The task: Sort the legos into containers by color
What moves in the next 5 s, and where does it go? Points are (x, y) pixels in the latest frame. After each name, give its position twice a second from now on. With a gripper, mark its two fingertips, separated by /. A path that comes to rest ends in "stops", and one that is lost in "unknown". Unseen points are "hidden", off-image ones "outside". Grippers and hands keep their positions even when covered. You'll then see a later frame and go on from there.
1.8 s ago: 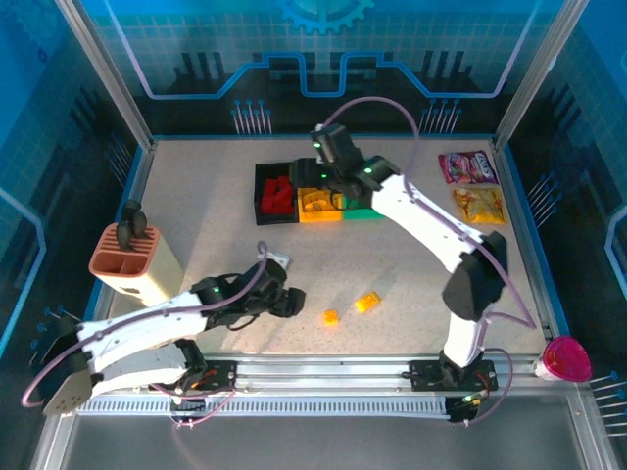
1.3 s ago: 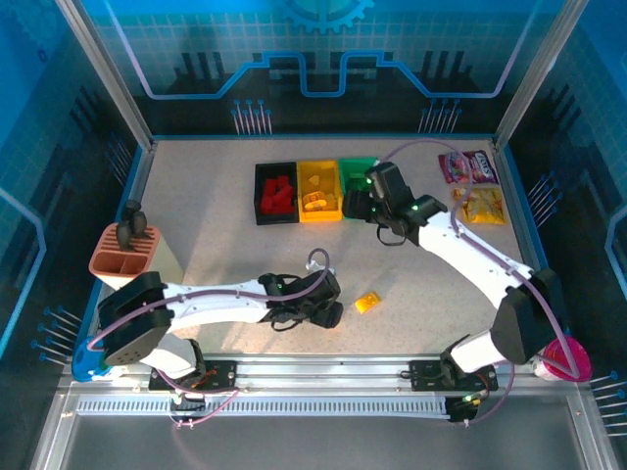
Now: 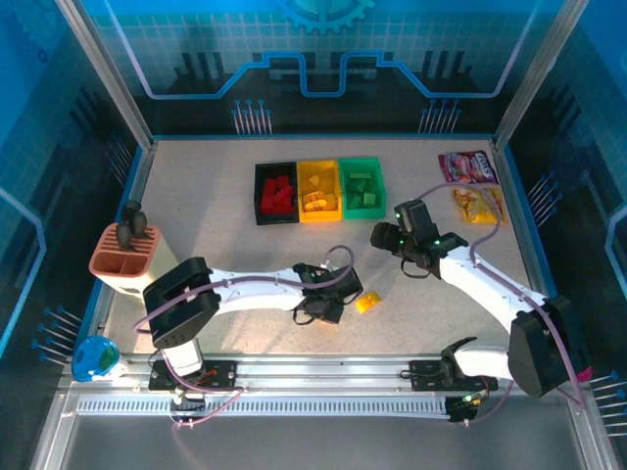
long yellow lego brick: (367, 303) (367, 303) (367, 303) (367, 303) (367, 303) (367, 303) (362, 304) (353, 303) (349, 304) (343, 305) hidden
robot's left gripper: (321, 308)/(332, 312) (311, 259)/(322, 260) (305, 184)/(317, 183) (310, 173)/(321, 172) (302, 166)/(328, 167) (278, 165)/(308, 166) (250, 197)/(280, 198) (235, 228)/(264, 226) (233, 249)/(261, 246) (234, 253)/(263, 251) (236, 257)/(264, 255)
robot's right gripper: (379, 235)/(401, 244) (381, 239)/(404, 247) (384, 260)/(406, 268) (374, 283)/(398, 287) (374, 292)/(401, 297) (377, 297)/(402, 303) (354, 298)/(379, 302) (343, 293)/(358, 293) (341, 298)/(358, 297) (344, 304)/(355, 302) (336, 275)/(346, 274)

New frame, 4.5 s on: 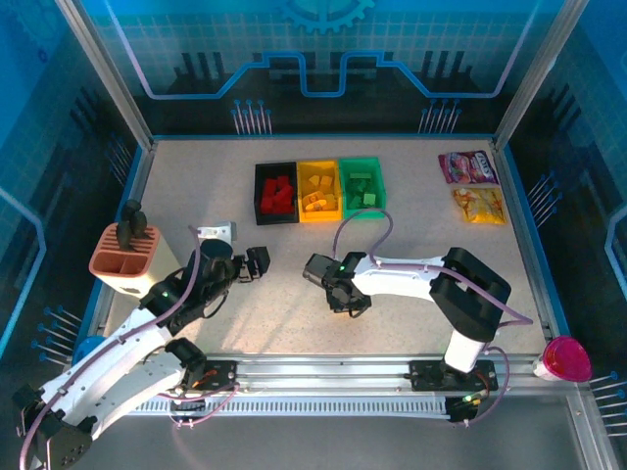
long yellow lego brick: (343, 305) hidden hidden hidden (313, 197) (313, 198) (311, 195) (310, 189) stops
robot's left gripper: (234, 254)/(263, 251) (236, 257)/(264, 255) (238, 272)/(267, 271) (242, 278)/(271, 279) (241, 277)/(270, 277) (242, 277)/(270, 277) (241, 277)/(270, 277) (240, 277)/(269, 276) (236, 271)/(267, 271) (222, 248)/(261, 251) (188, 236)/(230, 231)
robot's right gripper: (344, 304)/(355, 302) (336, 274)/(345, 273) (325, 194)/(334, 193) (318, 182)/(327, 181) (313, 168)/(334, 168) (318, 198)/(327, 197) (310, 202)/(317, 202) (312, 187)/(320, 187) (327, 173)/(351, 172) (368, 180)/(400, 174) (404, 208)/(445, 200)

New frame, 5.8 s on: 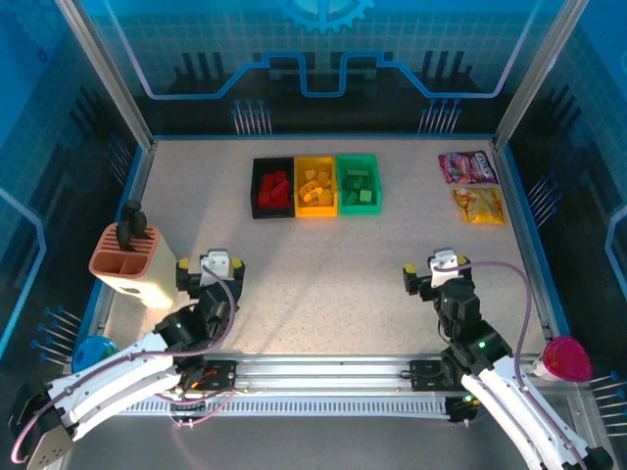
robot's left gripper: (189, 259)/(229, 259) (187, 257)/(226, 255) (182, 250)/(220, 245) (184, 241)/(221, 235) (189, 236)/(225, 231) (200, 225)/(236, 224) (206, 223)/(240, 225) (197, 216)/(230, 214) (198, 217)/(231, 215) (203, 219)/(236, 218) (204, 219)/(237, 219)
robot's right gripper: (412, 263)/(450, 257) (420, 258)/(459, 257) (431, 243)/(469, 248) (421, 238)/(457, 240) (404, 223)/(439, 218) (416, 216)/(450, 215) (403, 221)/(437, 216) (409, 218)/(442, 215) stops

